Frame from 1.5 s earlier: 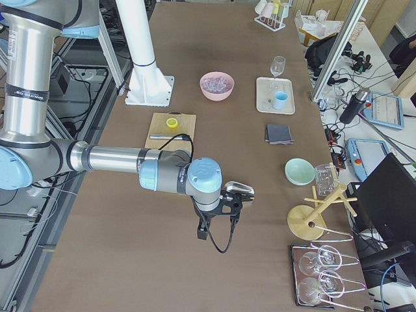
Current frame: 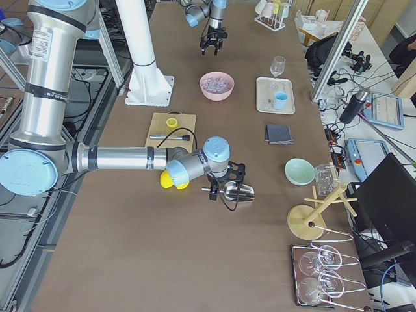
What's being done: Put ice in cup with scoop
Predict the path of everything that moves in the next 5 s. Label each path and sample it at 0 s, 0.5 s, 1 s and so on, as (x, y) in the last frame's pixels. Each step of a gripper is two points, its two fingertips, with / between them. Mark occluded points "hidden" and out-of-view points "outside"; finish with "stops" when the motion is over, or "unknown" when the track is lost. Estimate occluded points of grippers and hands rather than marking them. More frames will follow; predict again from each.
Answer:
metal ice scoop: (232, 191) (232, 191) (231, 191) (230, 191) (230, 190) (236, 161) (241, 131) (231, 119) (221, 107) (216, 97) (218, 91)
robot's left gripper: (214, 56)/(203, 56) (209, 65)/(197, 65) (211, 67)/(198, 66) (212, 67)/(199, 66) (215, 71)/(202, 70) (222, 75)/(209, 75) (227, 78)/(214, 77) (227, 79)/(214, 78) (226, 81)/(213, 80) stops
robot's right gripper: (219, 177)/(215, 196) (215, 183)/(213, 201) (217, 187)/(216, 205) (217, 188)/(216, 201) (212, 188)/(212, 192) (216, 162)/(216, 166) (224, 138)/(225, 142) (221, 136)/(225, 139) (221, 122)/(225, 123) (210, 110)/(215, 111) (212, 103)/(216, 104)

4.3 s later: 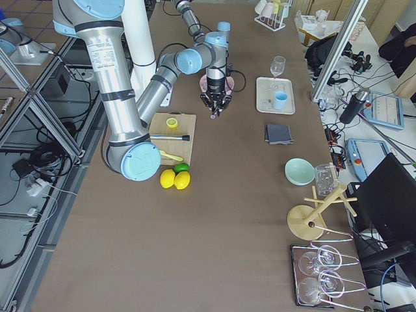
metal ice scoop: (215, 99) (217, 93) (219, 87) (221, 82) (219, 83) stops
robot's right gripper: (214, 115)/(218, 115) (209, 105)/(214, 105) (219, 97)/(223, 98) (219, 91)/(223, 91) (214, 92)/(219, 92) (213, 93)/(217, 93) stops

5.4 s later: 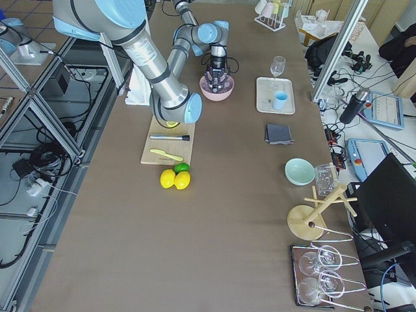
metal ice scoop: (216, 83) (216, 83) (216, 83) (216, 83) (216, 82) (216, 81) (217, 80) (225, 83) (233, 86) (243, 89) (258, 92)
robot's left gripper: (224, 84)/(211, 83) (224, 84)/(211, 83) (224, 84)/(211, 83) (224, 84)/(210, 84) (223, 84)/(210, 84) (223, 85)/(210, 84) (223, 85)/(210, 84) (223, 84)/(210, 84) (224, 83)/(211, 83) (225, 80)/(211, 79) (227, 76)/(213, 75)
robot's right gripper: (213, 92)/(216, 93) (212, 95)/(215, 95) (213, 96)/(217, 96) (215, 96)/(218, 96) (215, 95)/(218, 95) (212, 93)/(216, 93) (210, 92)/(213, 92) (211, 87)/(214, 89) (218, 95)/(221, 97) (231, 97)/(233, 100) (244, 96)/(246, 98)

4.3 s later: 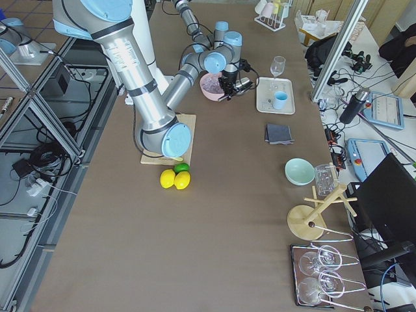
metal ice scoop: (238, 88) (252, 91) (263, 92) (266, 91) (267, 89) (269, 88) (271, 87) (274, 87) (275, 90) (263, 110) (252, 130)
robot's left gripper: (225, 81)/(212, 81) (225, 77)/(212, 77) (228, 74)/(215, 74) (228, 74)/(215, 74) (228, 74)/(215, 74) (228, 74)/(215, 74) (228, 74)/(214, 75) (228, 74)/(214, 75) (227, 74)/(214, 74) (225, 70)/(212, 70) (225, 70)/(211, 70)
robot's right gripper: (226, 98)/(228, 100) (239, 96)/(241, 99) (250, 94)/(252, 96) (254, 92)/(257, 94) (255, 90)/(257, 92) (258, 89)/(260, 91) (259, 88)/(262, 90) (264, 87)/(267, 89) (263, 89)/(265, 91) (243, 110)/(246, 113) (228, 133)/(229, 136)

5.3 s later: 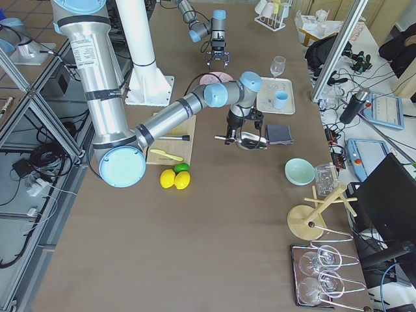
metal ice scoop: (246, 140) (240, 144) (235, 148) (229, 151) (229, 151) (229, 151) hidden hidden hidden (229, 151) (229, 151)
robot's left gripper: (223, 71)/(210, 71) (222, 73)/(208, 72) (221, 73)/(208, 73) (221, 73)/(208, 73) (221, 73)/(208, 73) (221, 73)/(208, 73) (222, 71)/(209, 71) (225, 54)/(212, 55) (232, 29)/(221, 32) (230, 12)/(224, 15) (225, 2)/(222, 6)
robot's right gripper: (226, 140)/(226, 144) (217, 146)/(217, 150) (214, 149)/(214, 152) (216, 147)/(215, 154) (225, 136)/(224, 150) (240, 136)/(242, 152) (243, 153)/(248, 173) (231, 176)/(235, 199) (225, 188)/(226, 212) (223, 200)/(223, 225) (223, 201)/(223, 226)

